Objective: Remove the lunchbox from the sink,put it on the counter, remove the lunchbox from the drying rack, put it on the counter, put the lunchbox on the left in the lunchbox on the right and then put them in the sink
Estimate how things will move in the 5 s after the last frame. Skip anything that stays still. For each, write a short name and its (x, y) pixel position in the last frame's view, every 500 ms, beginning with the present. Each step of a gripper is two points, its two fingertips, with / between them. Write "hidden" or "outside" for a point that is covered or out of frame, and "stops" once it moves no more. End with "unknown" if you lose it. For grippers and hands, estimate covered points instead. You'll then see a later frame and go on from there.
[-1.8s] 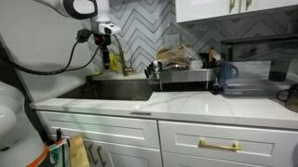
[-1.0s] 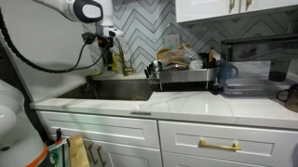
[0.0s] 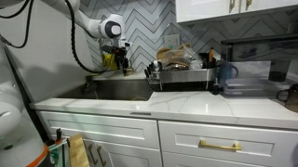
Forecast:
gripper: (125, 73)/(119, 70) (127, 76)/(120, 74) (134, 85)/(126, 83) (135, 86)/(127, 85) (134, 93)/(126, 92) (136, 97)/(128, 96) (137, 101)/(130, 99) (134, 101)/(133, 101) (130, 99)/(130, 98) (123, 90)/(123, 90) (123, 79)/(122, 79)

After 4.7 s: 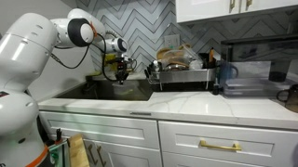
small clear plastic lunchbox: (124, 88) (123, 84) (121, 80) (120, 78) (122, 82) (125, 87) (127, 91) (130, 92) (135, 94) (137, 96) (138, 97)
green plastic scoop: (129, 92) (127, 87) (126, 83) (125, 80) (127, 85) (129, 90) (131, 94) (134, 95) (138, 96) (140, 99) (139, 101)
gripper: (122, 86)/(121, 86) (123, 79)/(123, 79) (122, 79)/(121, 79) (118, 77)/(118, 78) (120, 84)/(120, 84) (122, 87)/(122, 87) (123, 88)/(122, 89) (126, 88)/(125, 89) (131, 91)/(130, 92) (133, 94)/(132, 94) (134, 95)/(130, 96)

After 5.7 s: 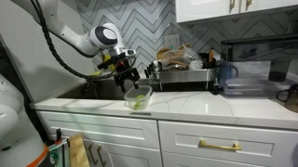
large clear plastic lunchbox: (175, 59) (175, 59) (175, 59) (175, 59) (175, 59) (175, 59) (175, 58) (175, 57) (175, 57) (172, 52) (165, 49)
gripper: (137, 89)/(125, 92) (134, 80)/(123, 85) (132, 67)/(124, 69) (143, 48)/(139, 52) (160, 42)/(156, 47) (167, 46)/(163, 50) (171, 51)/(167, 53) (174, 55)/(173, 56) (173, 53)/(172, 53) (168, 47)/(168, 48) (161, 47)/(161, 47)

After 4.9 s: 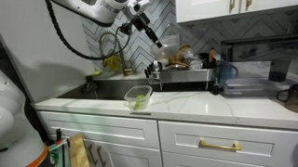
large clear plastic lunchbox: (165, 49) (165, 48) (170, 49) (176, 49) (176, 62) (175, 77) (174, 93) (174, 96) stops
gripper: (161, 46)/(161, 46) (161, 47)/(161, 47) (165, 46)/(165, 46) (170, 49)/(170, 49) (169, 65)/(169, 65) (167, 84)/(168, 83) (170, 92)/(170, 91) (170, 100)/(170, 98) (169, 101)/(170, 94) (160, 92)/(160, 86) (152, 88)/(148, 84)

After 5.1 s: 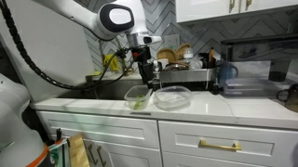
small clear plastic lunchbox: (138, 97) (138, 97) (140, 97) (142, 96) (145, 95) (148, 92) (149, 86) (147, 76) (153, 71) (162, 74) (171, 78)
large clear plastic lunchbox: (173, 98) (173, 98) (174, 98) (177, 99) (179, 99) stops
green plastic scoop: (139, 101) (139, 101) (141, 100) (144, 99) (148, 98) (151, 95) (152, 90) (150, 79) (156, 75) (165, 79) (174, 83)
gripper: (151, 88)/(146, 84) (148, 94)/(140, 89) (149, 97)/(141, 93) (151, 99)/(144, 96) (149, 100)/(147, 99) (150, 96)/(150, 96) (151, 87)/(151, 87) (150, 74)/(149, 74) (157, 70)/(156, 70) (161, 72)/(161, 72) (173, 76)/(172, 75)

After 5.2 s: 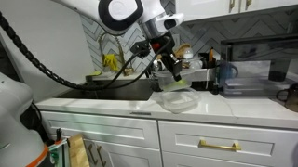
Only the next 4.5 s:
small clear plastic lunchbox: (174, 80) (177, 88) (178, 92) (180, 96) (180, 97) (179, 97) (179, 97) (178, 96) (178, 95) (169, 92)
large clear plastic lunchbox: (179, 99) (179, 99) (179, 99) (179, 99) (179, 99) (179, 99) (179, 99) (178, 98) (177, 98) (168, 94)
green plastic scoop: (177, 84) (180, 91) (180, 94) (182, 99) (181, 100) (180, 100) (180, 100) (179, 100) (178, 99) (170, 95)
gripper: (179, 80)/(178, 80) (182, 88)/(181, 88) (183, 93)/(182, 92) (183, 96)/(181, 94) (188, 95)/(179, 88) (189, 101)/(179, 92) (191, 105)/(181, 96) (190, 108)/(183, 101) (183, 106)/(182, 105) (178, 97)/(178, 97)

